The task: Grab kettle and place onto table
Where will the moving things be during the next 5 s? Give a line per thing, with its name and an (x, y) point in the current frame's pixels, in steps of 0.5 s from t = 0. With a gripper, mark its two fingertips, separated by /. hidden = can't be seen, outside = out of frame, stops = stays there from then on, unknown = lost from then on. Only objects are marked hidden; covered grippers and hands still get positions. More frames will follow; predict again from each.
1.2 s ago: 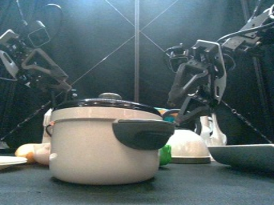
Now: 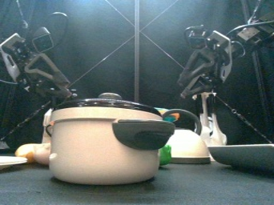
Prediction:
white kettle with gray handle: (184, 142) (184, 142) (184, 142) (183, 138) (183, 128) (190, 105) (227, 100) (254, 110) (259, 104) (264, 101) (264, 109)
left gripper: (69, 85)/(70, 95) (69, 96)/(60, 106) stops
right gripper: (179, 84)/(182, 97) (185, 106)/(190, 113) (184, 116)/(189, 119) (183, 115)/(186, 118) (183, 107)/(186, 109) (192, 81)/(196, 84) (221, 73)/(227, 75) (239, 80)/(245, 82) (246, 77)/(252, 79) (251, 76)/(258, 77) (255, 83)/(262, 84)

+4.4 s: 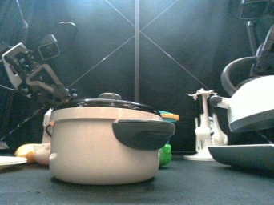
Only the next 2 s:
white kettle with gray handle: (264, 100) (264, 108) (265, 113) (265, 115) (265, 117)
right gripper: (251, 74)/(258, 76) (254, 82)/(261, 83) (252, 84)/(261, 86) (241, 80)/(255, 83) (231, 75)/(249, 80)

